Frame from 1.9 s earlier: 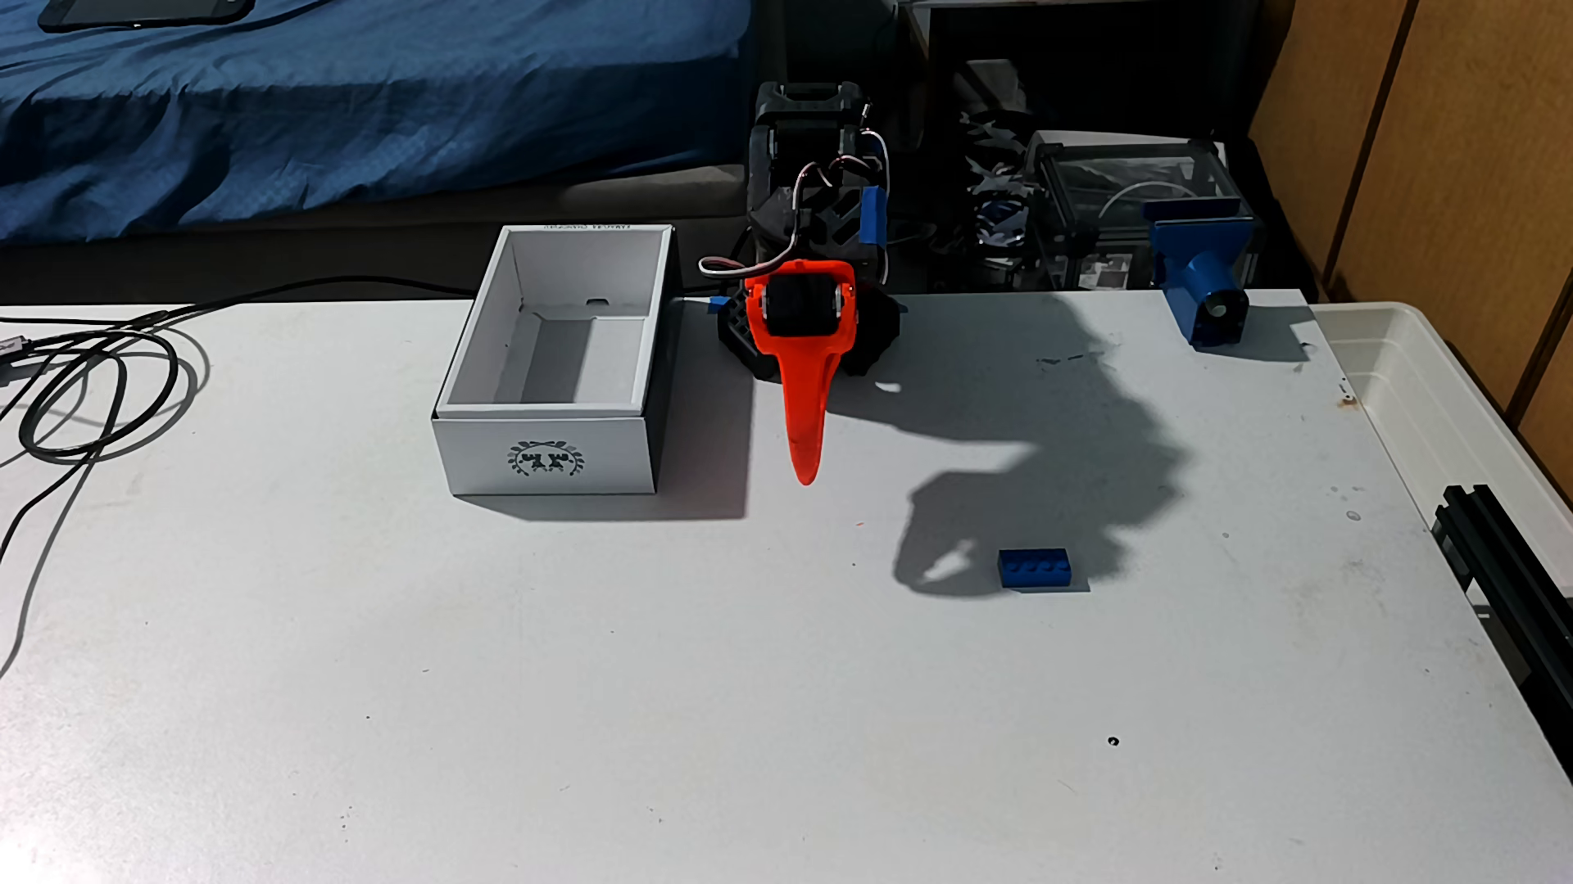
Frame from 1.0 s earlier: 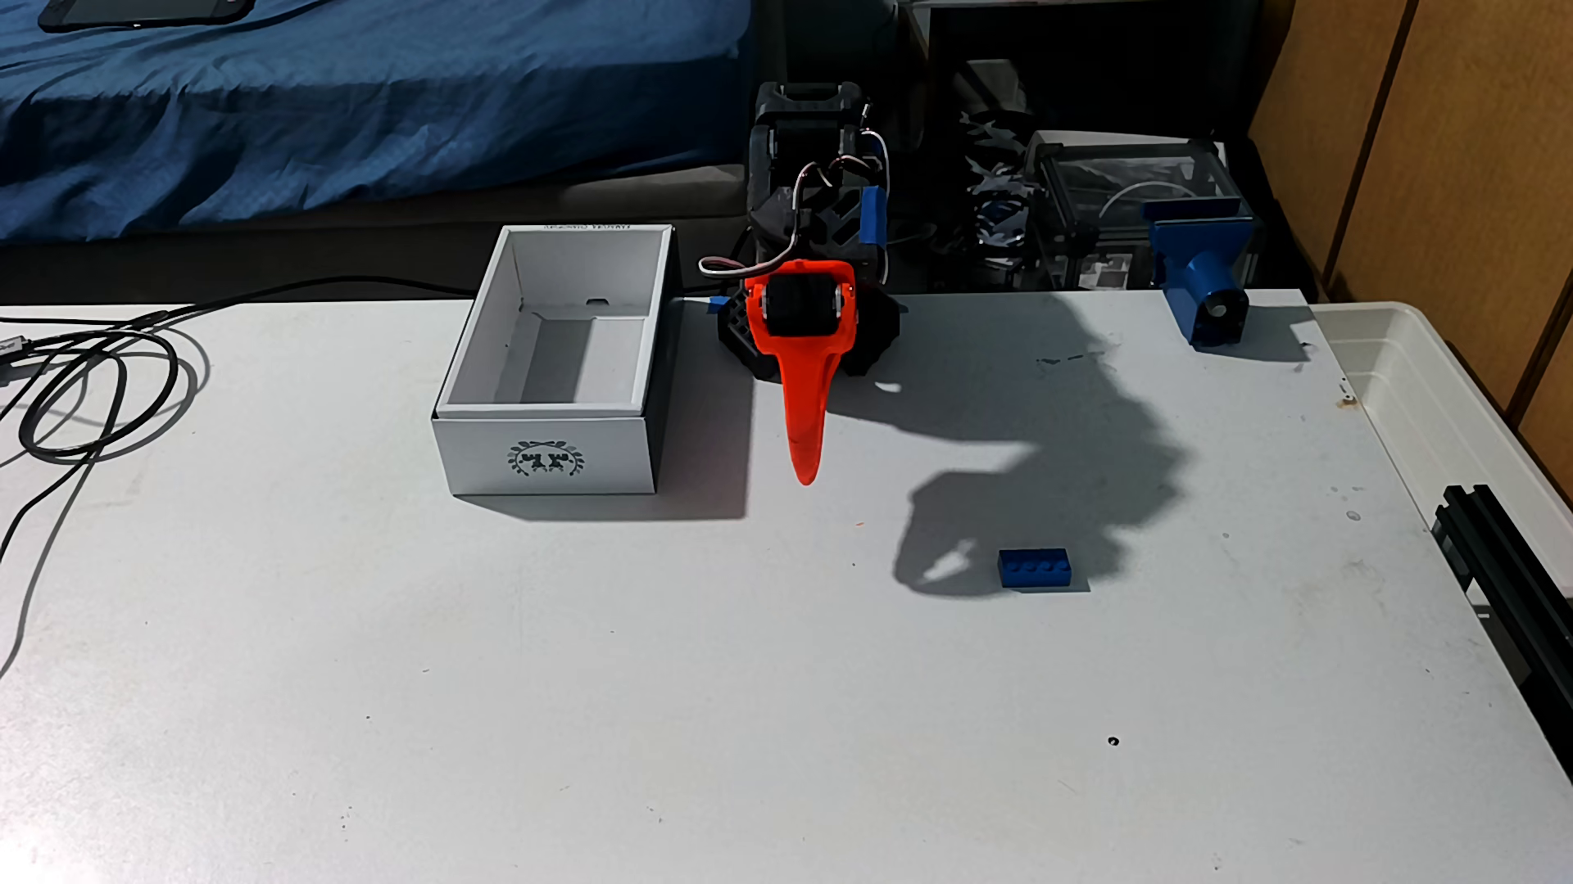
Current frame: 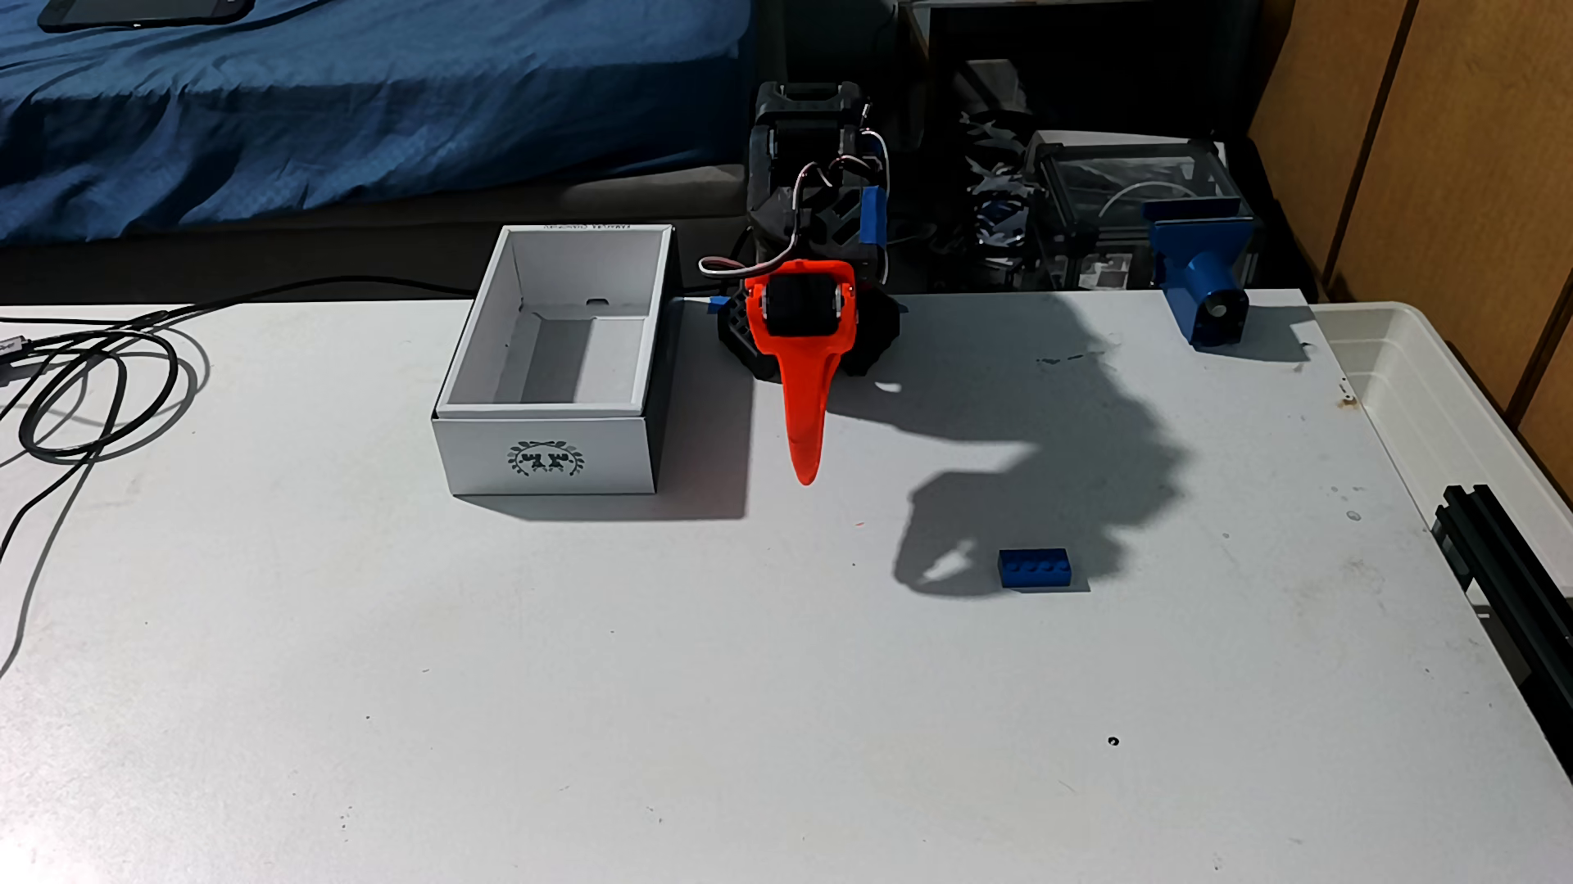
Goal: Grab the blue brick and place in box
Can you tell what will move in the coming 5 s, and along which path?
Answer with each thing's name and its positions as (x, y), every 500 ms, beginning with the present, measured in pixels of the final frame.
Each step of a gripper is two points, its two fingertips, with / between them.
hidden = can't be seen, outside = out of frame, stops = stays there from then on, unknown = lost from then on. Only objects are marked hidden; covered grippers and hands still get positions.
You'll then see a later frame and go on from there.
gripper: (806, 484)/(806, 484) (806, 484)/(806, 484) (806, 484)/(806, 484) (806, 484)/(806, 484) (806, 485)/(806, 485) (806, 485)/(806, 485) (736, 448)/(736, 448) (723, 305)/(723, 304) (720, 208)/(720, 208) (740, 272)/(740, 272) (809, 349)/(809, 350)

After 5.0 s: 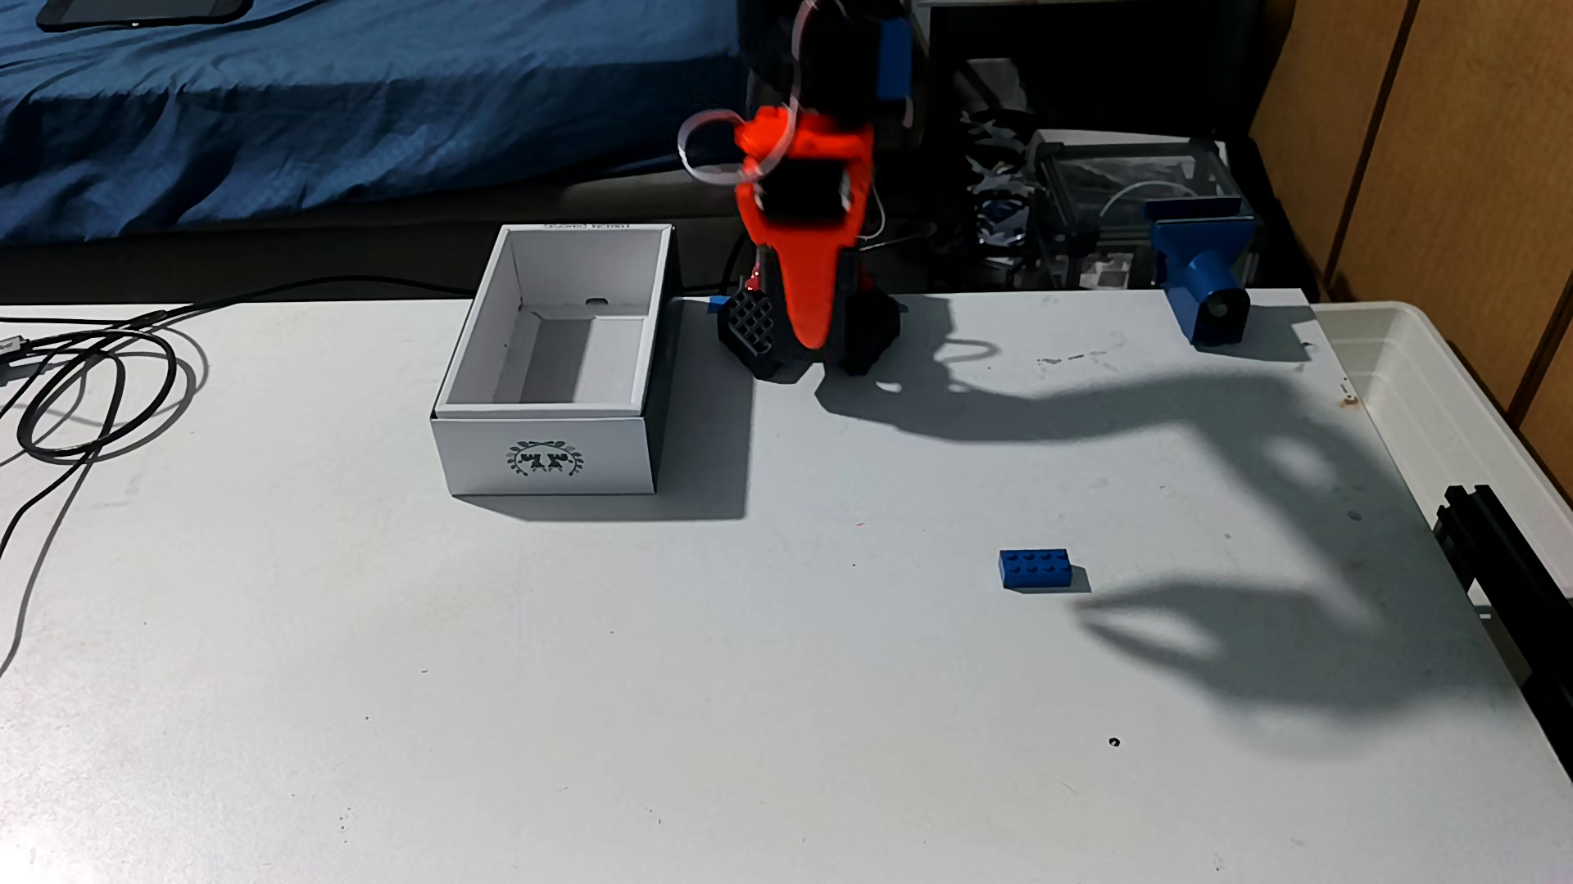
gripper: (809, 349)/(809, 350) (897, 436)/(897, 436) (988, 484)/(990, 490) (1019, 507)/(1020, 514) (1024, 543)/(1025, 552) (1052, 540)/(1054, 549) (1057, 539)/(1068, 573) (1032, 548)/(1043, 586) (1032, 563)/(1043, 600) (1036, 568)/(1043, 592) (1036, 566)/(1039, 577)

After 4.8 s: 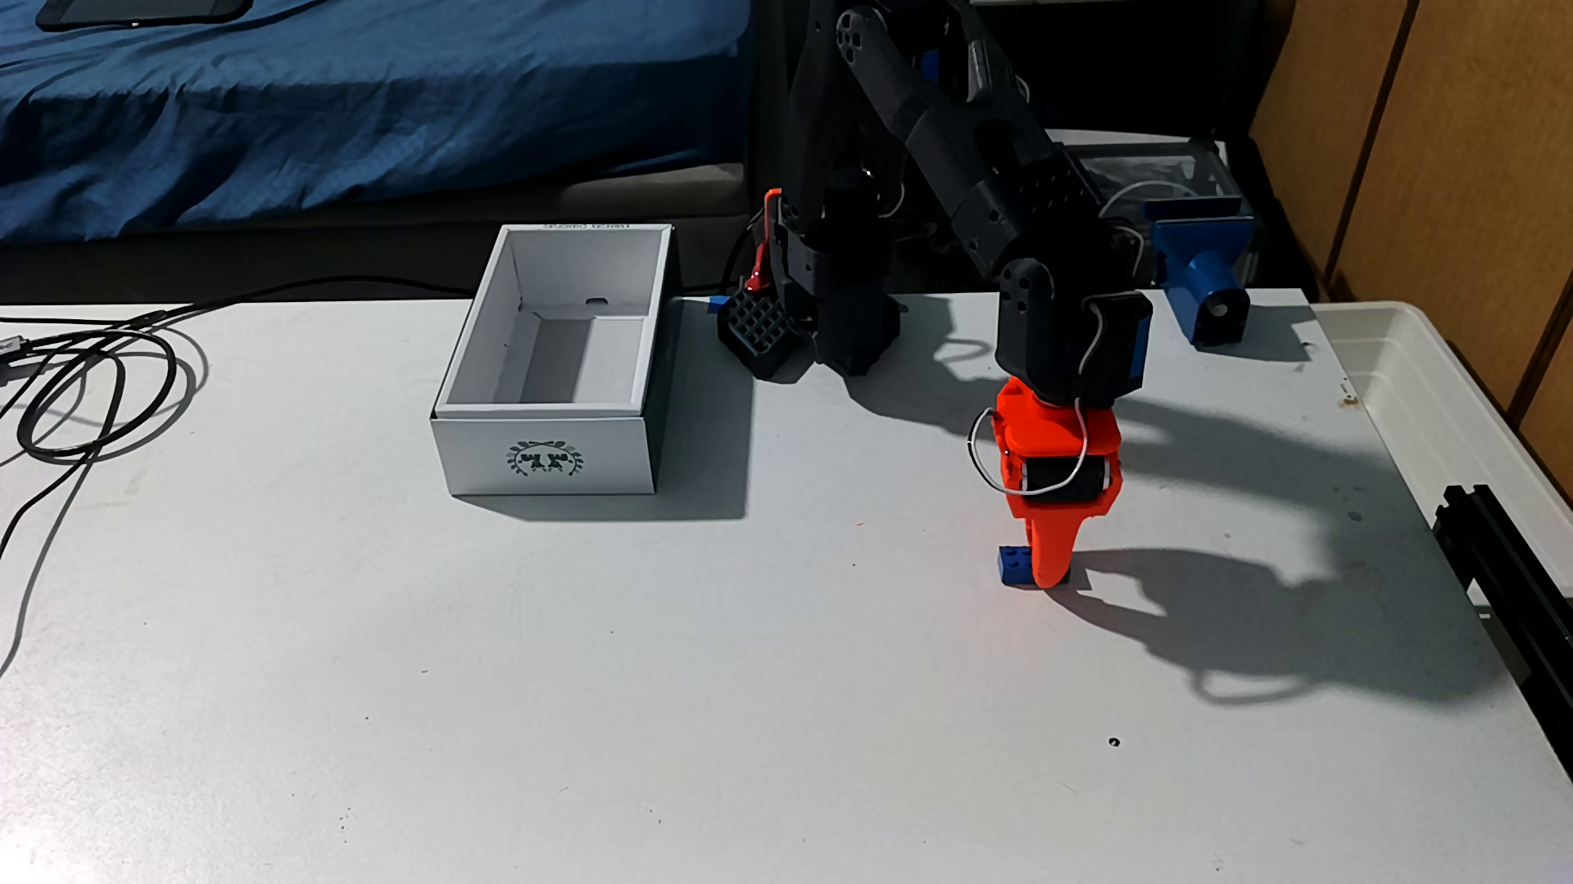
blue brick: (1035, 565) (1020, 546) (974, 500) (796, 363) (584, 284) (517, 272) (546, 304) (571, 335) (575, 367) (578, 393) (578, 393)
gripper: (1036, 566)/(1039, 579) (1036, 566)/(1039, 577) (1005, 508)/(1007, 518) (778, 368)/(773, 374) (535, 277)/(526, 281) (534, 303)/(525, 308) (576, 334)/(568, 341) (584, 336)/(575, 343) (584, 336)/(574, 345) (584, 338)/(555, 362) (527, 252)/(493, 269)

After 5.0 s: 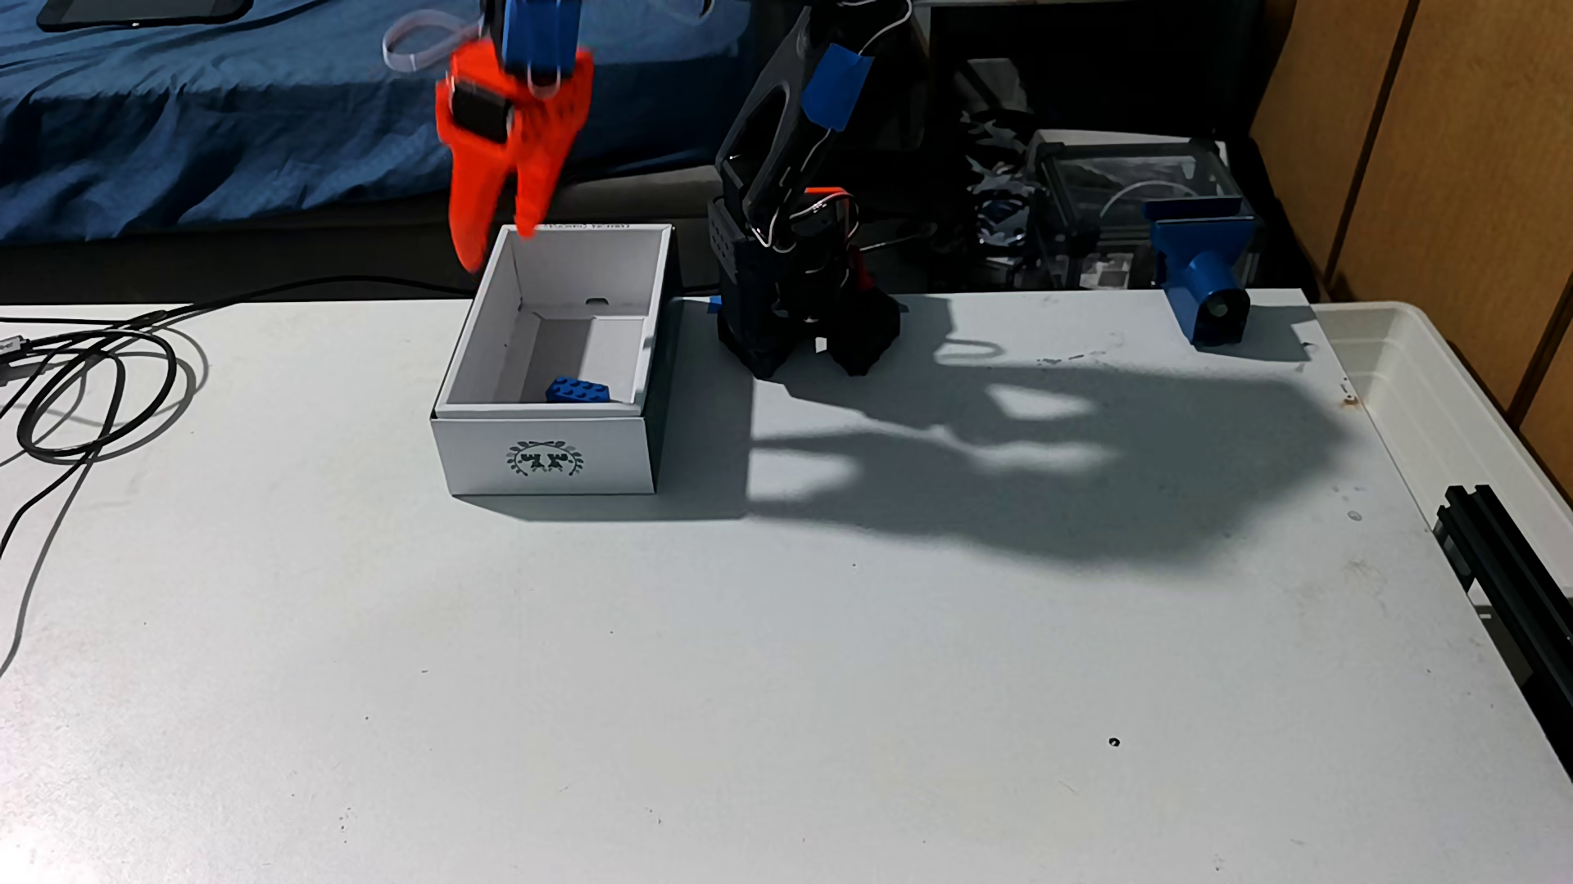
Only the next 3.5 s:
gripper: (527, 252)/(493, 269) (525, 236)/(519, 237) (577, 419)/(577, 419) (774, 473)/(774, 473) (872, 425)/(872, 424) (831, 427)/(831, 427) (803, 474)/(803, 474) (803, 479)/(803, 479)

